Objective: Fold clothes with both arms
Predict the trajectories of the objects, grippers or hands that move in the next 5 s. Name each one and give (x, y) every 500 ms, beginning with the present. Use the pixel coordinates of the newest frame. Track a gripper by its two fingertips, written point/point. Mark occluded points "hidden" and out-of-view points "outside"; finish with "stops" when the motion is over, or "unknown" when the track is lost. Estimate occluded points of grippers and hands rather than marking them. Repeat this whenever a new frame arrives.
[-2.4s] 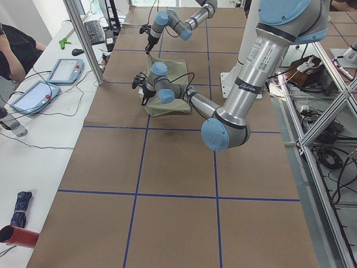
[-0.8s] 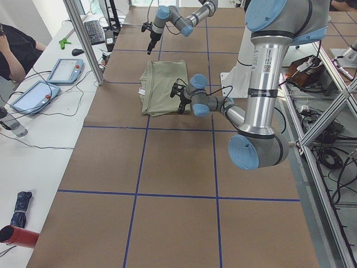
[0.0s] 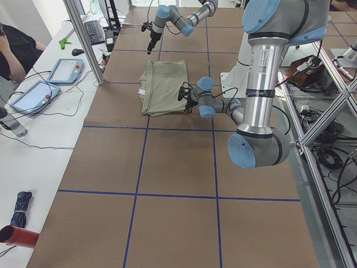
olive green shirt: (165, 88) (162, 91) (157, 94) (150, 98) (143, 102) (141, 103) (141, 103) (142, 103) (143, 102) (151, 97) (158, 93)
robot's left gripper: (185, 111)/(186, 107) (184, 113)/(184, 112) (152, 120)/(152, 120) (114, 119)/(114, 119) (104, 116)/(105, 116) (113, 113)/(120, 105) (117, 112)/(126, 103) (118, 113)/(127, 104) (118, 113)/(127, 104) (119, 113)/(127, 104) (122, 113)/(129, 104)
robot's right gripper: (149, 55)/(153, 49) (149, 54)/(153, 49) (149, 54)/(153, 49) (149, 54)/(153, 49) (150, 56)/(154, 50) (150, 66)/(154, 61) (156, 78)/(160, 74) (163, 83)/(166, 78) (164, 82)/(165, 80) (167, 78)/(167, 78) (186, 71)/(187, 71)

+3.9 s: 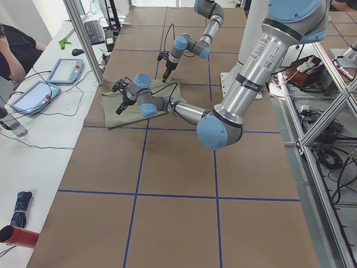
olive green shirt: (142, 103) (149, 98) (157, 94) (165, 89) stops
robot's left gripper: (118, 113)/(127, 104) (119, 113)/(127, 104) (121, 113)/(129, 104) (123, 113)/(131, 103) (124, 113)/(131, 103) (124, 114)/(132, 104) stops
robot's right gripper: (163, 82)/(165, 79) (165, 80)/(165, 80) (183, 71)/(183, 71) (192, 72)/(193, 71) (193, 74)/(194, 68) (197, 76)/(195, 67) (197, 78)/(194, 71) (196, 79)/(195, 73) (196, 76)/(196, 76) (195, 70)/(195, 70) (198, 70)/(198, 68)

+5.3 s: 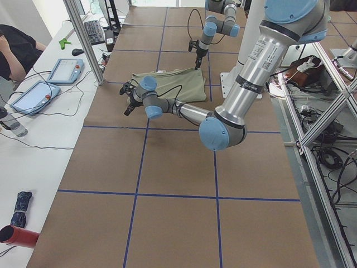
robot's right gripper: (195, 70)/(196, 65) (183, 70)/(183, 62) (180, 74)/(179, 65) (181, 75)/(180, 66) (178, 71)/(177, 62) (174, 65)/(173, 56) (167, 65)/(167, 56) (160, 72)/(161, 64) (159, 76)/(159, 67) (158, 73)/(159, 64) (153, 62)/(154, 52)

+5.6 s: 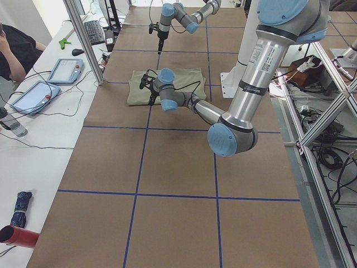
robot's left gripper: (149, 103)/(154, 92) (180, 98)/(181, 84) (199, 101)/(198, 88) (202, 99)/(199, 89) (202, 101)/(199, 90) (202, 101)/(199, 91) (203, 101)/(200, 91) (201, 98)/(200, 95) (201, 95)/(201, 95) (201, 93)/(200, 93) (201, 91)/(201, 91)
robot's right gripper: (159, 55)/(160, 48) (173, 56)/(176, 53) (185, 57)/(188, 55) (185, 57)/(188, 55) (185, 57)/(188, 56) (185, 57)/(188, 56) (185, 57)/(188, 56) (186, 58)/(189, 56) (187, 63)/(193, 61) (190, 71)/(196, 68) (193, 74)/(199, 71)

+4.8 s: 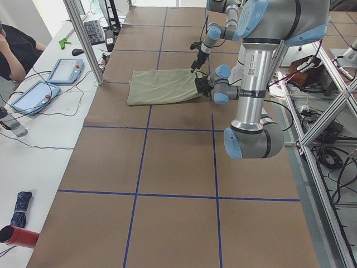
olive green shirt: (165, 87) (165, 87) (165, 87) (165, 86) (165, 86) (165, 86) (166, 86) (169, 87) stops
robot's left gripper: (201, 92)/(201, 92) (201, 91)/(201, 90) (201, 91)/(201, 90) (201, 91)/(201, 90) (201, 91)/(201, 90) (201, 89)/(201, 88) (210, 74)/(210, 73) (203, 73)/(203, 72) (178, 83)/(178, 82) (165, 89)/(165, 88) (159, 94)/(159, 94)
robot's right gripper: (191, 73)/(198, 70) (193, 75)/(199, 71) (192, 76)/(198, 72) (192, 76)/(197, 73) (193, 76)/(195, 75) (193, 73)/(194, 73) (202, 56)/(202, 56) (197, 56)/(197, 56) (179, 63)/(179, 63) (167, 69)/(168, 68) (160, 72)/(160, 72)

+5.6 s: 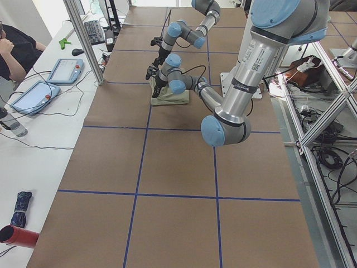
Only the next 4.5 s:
robot's right gripper: (155, 70)/(160, 66) (163, 76)/(169, 70) (170, 83)/(174, 76) (158, 81)/(162, 73) (144, 70)/(148, 62) (145, 69)/(149, 61) (157, 76)/(160, 67) (164, 79)/(165, 69) (161, 76)/(161, 66) (147, 63)/(148, 53)

